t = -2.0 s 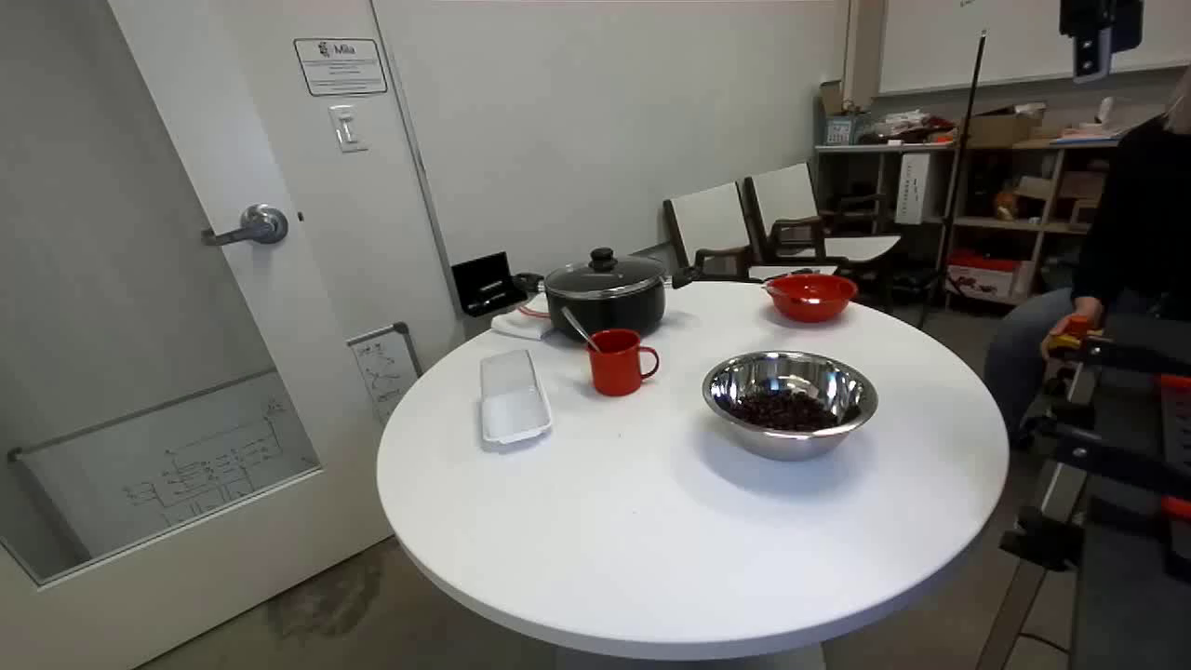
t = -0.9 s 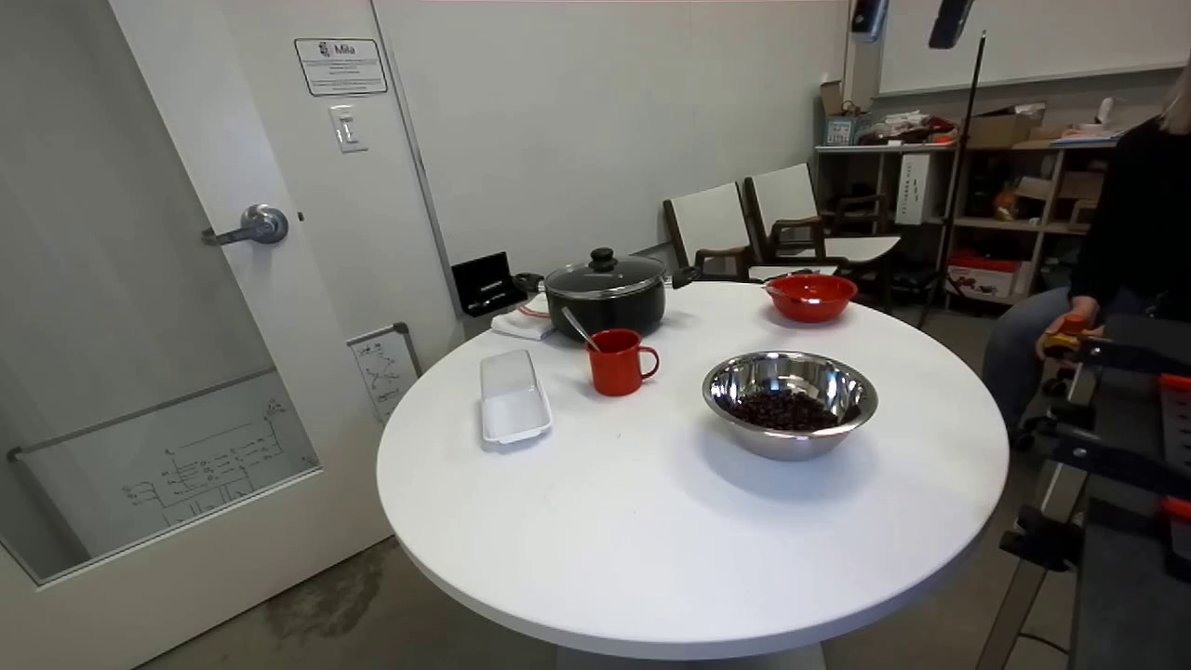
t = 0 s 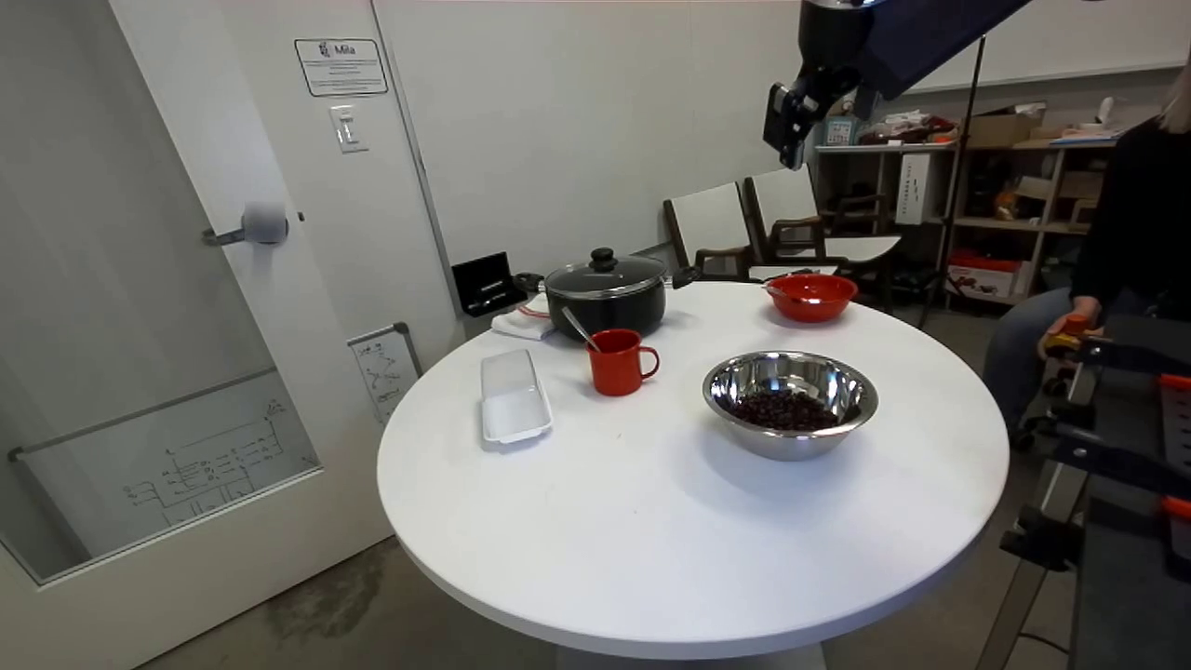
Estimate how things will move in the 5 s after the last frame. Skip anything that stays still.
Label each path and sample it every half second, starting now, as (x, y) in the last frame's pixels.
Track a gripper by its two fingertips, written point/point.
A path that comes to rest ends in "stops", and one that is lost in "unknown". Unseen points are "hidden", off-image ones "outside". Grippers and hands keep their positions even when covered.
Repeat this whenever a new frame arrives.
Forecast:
gripper: (853, 117)/(788, 163) (853, 116)/(789, 163) (848, 106)/(787, 151) (811, 168)/(759, 204) (783, 182)/(740, 223) (786, 218)/(744, 258) (798, 252)/(751, 285) (793, 257)/(749, 290) (774, 258)/(739, 297) (778, 243)/(753, 287) (777, 247)/(752, 290)

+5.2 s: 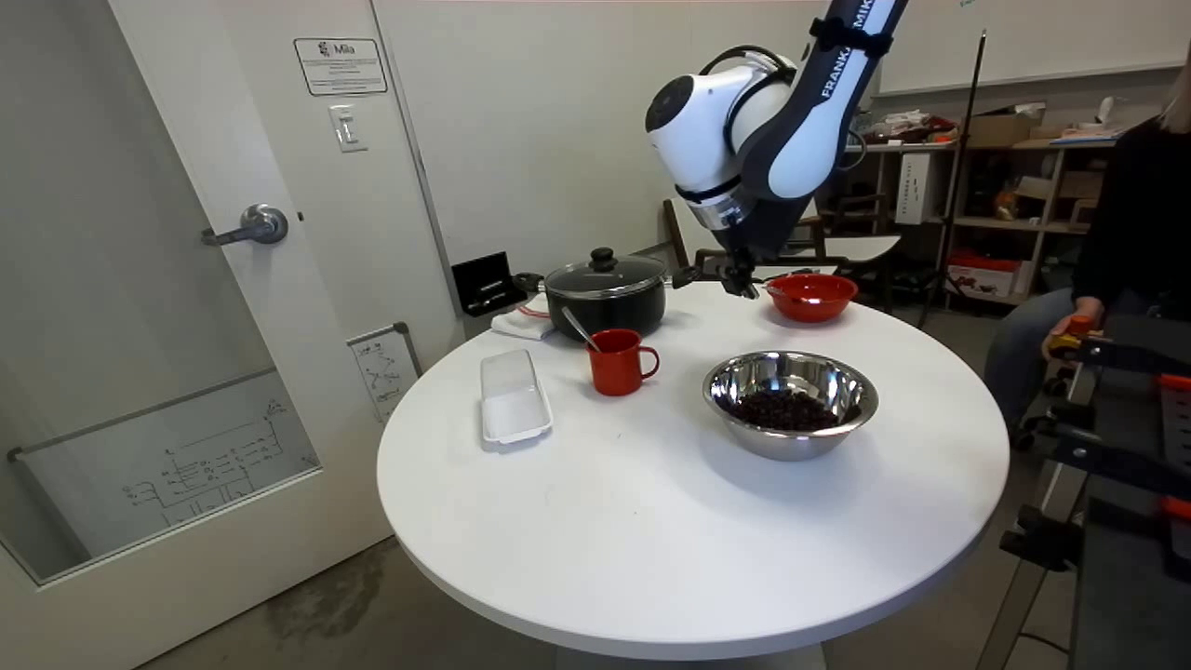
gripper: (778, 251)/(753, 294) (782, 255)/(756, 299) (787, 266)/(761, 311) (771, 261)/(751, 307) (781, 249)/(761, 298) (781, 248)/(760, 297) (779, 263)/(760, 313) (788, 273)/(773, 324) (781, 266)/(766, 317) (783, 269)/(771, 312) (786, 274)/(776, 311)

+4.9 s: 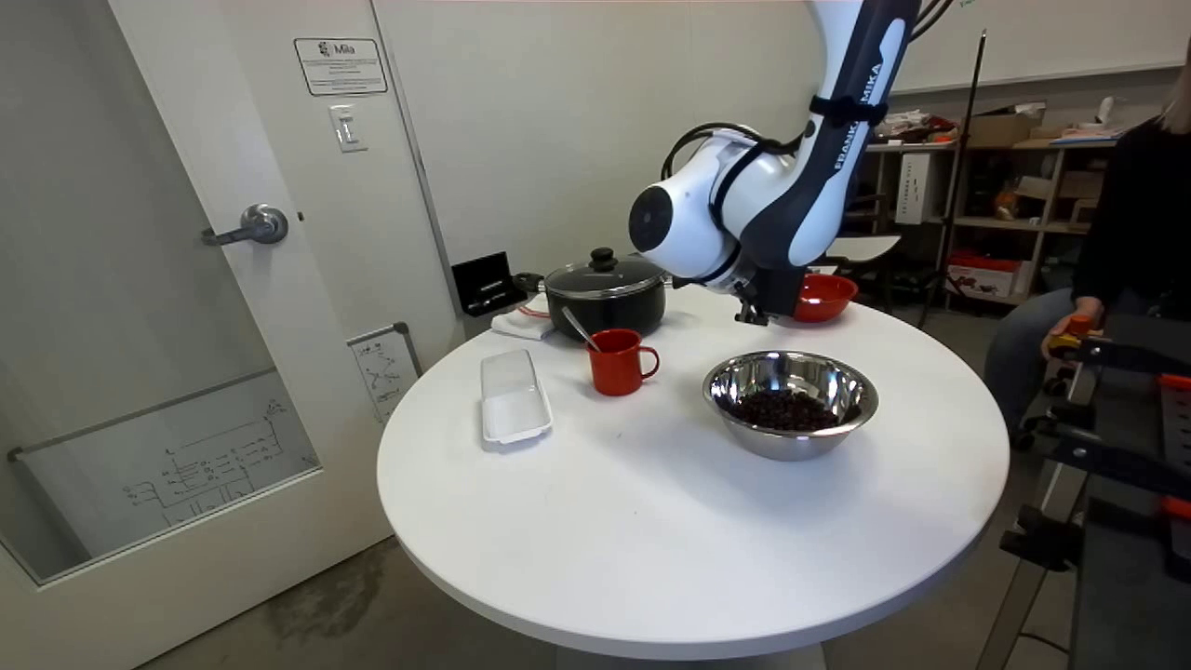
metal ladle: (783, 290) (783, 290) (783, 290) (784, 290) (787, 290) (779, 265) (770, 239) (751, 244) (725, 270) (700, 296) (701, 199)
gripper: (786, 272)/(775, 312) (784, 283)/(779, 304) (780, 283)/(776, 300) (779, 288)/(778, 289) (779, 284)/(779, 286) (760, 261)/(759, 262) (761, 216)/(760, 217) (769, 174)/(768, 175) (760, 217)/(759, 217) (741, 251)/(741, 251) (753, 135)/(752, 135)

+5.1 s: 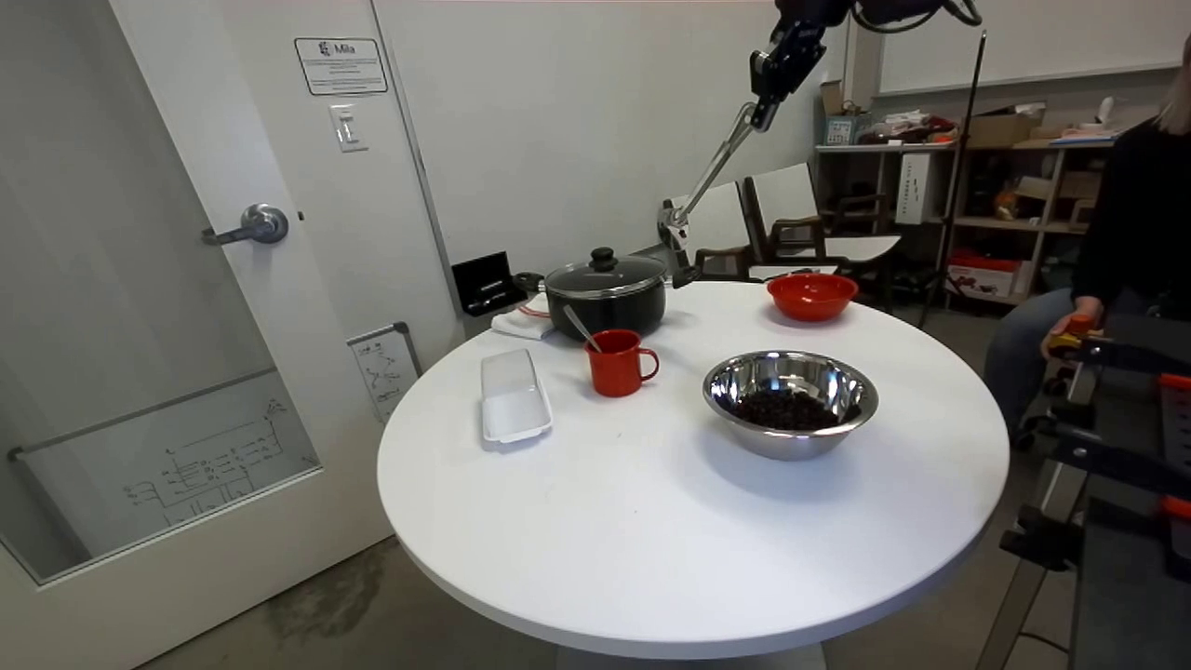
metal ladle: (702, 184) (733, 184) (770, 192) (789, 238) (804, 301) (805, 309) (806, 317) (809, 319) (812, 321) (819, 316) (804, 311)
gripper: (755, 129)/(754, 129) (785, 116)/(784, 117) (825, 99)/(824, 100) (844, 154)/(843, 154) (842, 207)/(841, 207) (835, 216)/(835, 216) (835, 218)/(835, 218) (831, 220)/(830, 220) (824, 230)/(823, 230) (842, 226)/(842, 226) (821, 216)/(821, 217)

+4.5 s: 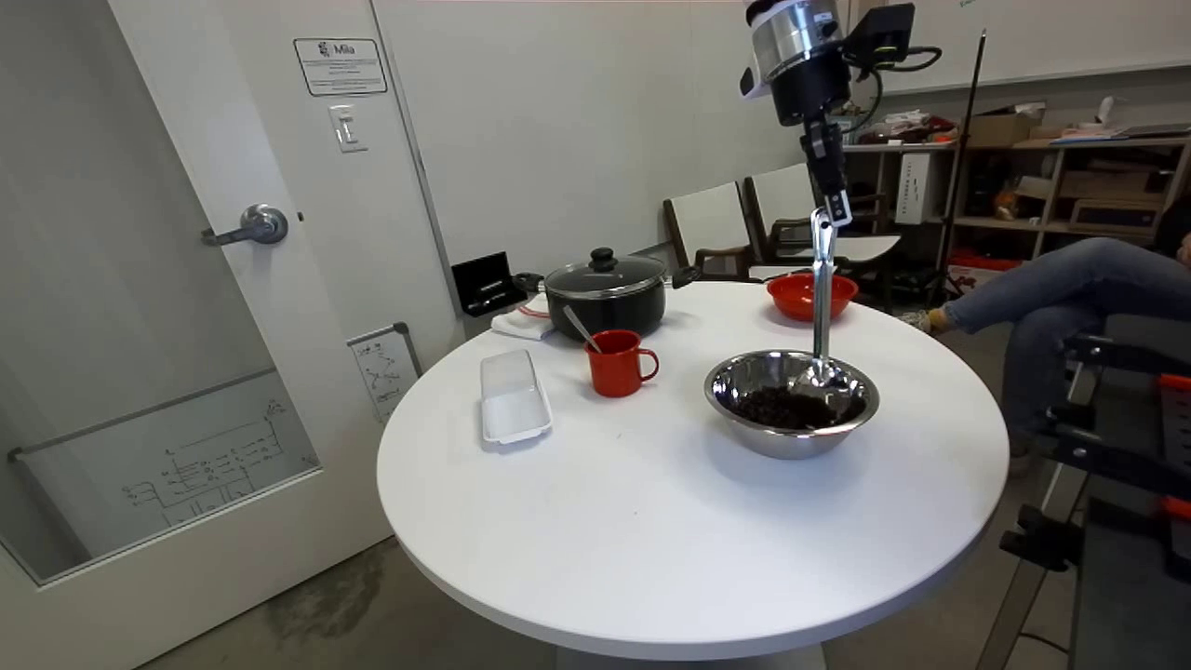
metal ladle: (821, 314) (803, 311) (786, 308) (782, 310) (782, 316) (780, 320) (786, 321) (796, 327) (804, 335) (813, 344) (819, 347)
steel bowl of dark beans: (791, 402) (798, 399) (805, 395) (806, 395) (806, 395) (806, 395) (815, 392) (830, 389) (846, 385) (862, 382) (869, 380)
gripper: (843, 225)/(843, 225) (819, 217)/(819, 217) (792, 225)/(792, 225) (780, 230)/(780, 230) (774, 238)/(774, 238) (762, 244)/(762, 244) (756, 249)/(757, 249) (758, 253)/(759, 254) (761, 271)/(762, 271) (755, 286)/(756, 287) (754, 297)/(754, 297)

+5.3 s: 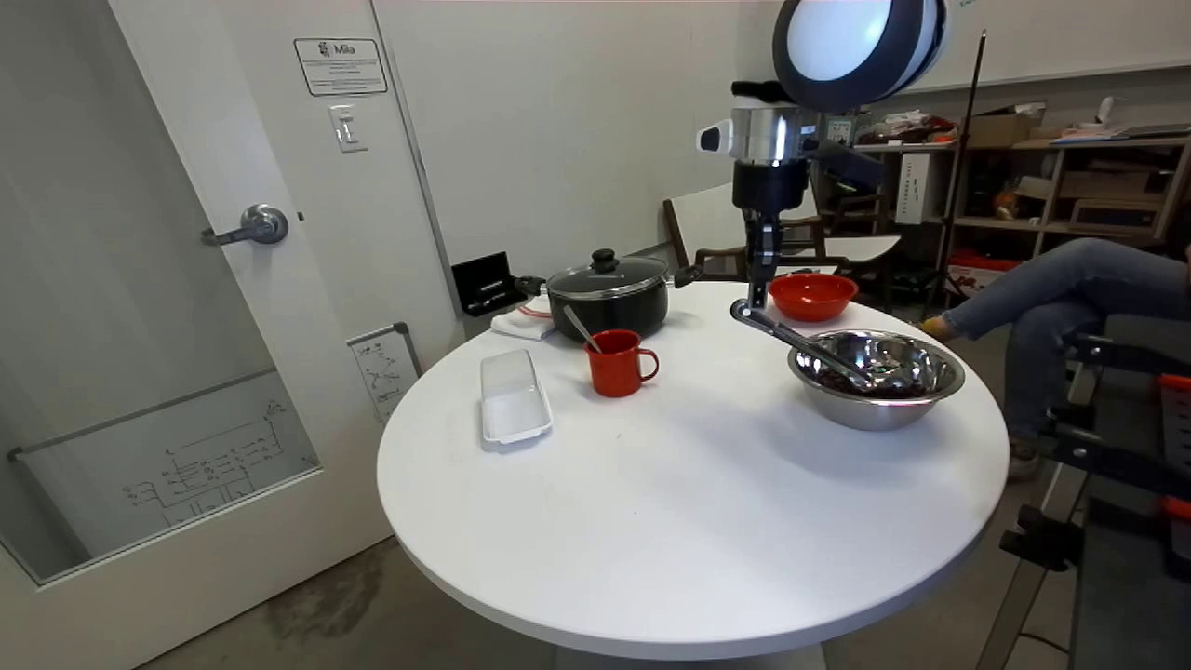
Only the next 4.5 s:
gripper: (754, 308)/(754, 309) (758, 333)/(759, 334) (758, 336)/(758, 337) (757, 340)/(757, 341) (757, 342)/(757, 343) (756, 333)/(758, 347) (756, 321)/(761, 348) (755, 301)/(758, 337) (750, 320)/(754, 361) (750, 312)/(751, 357)

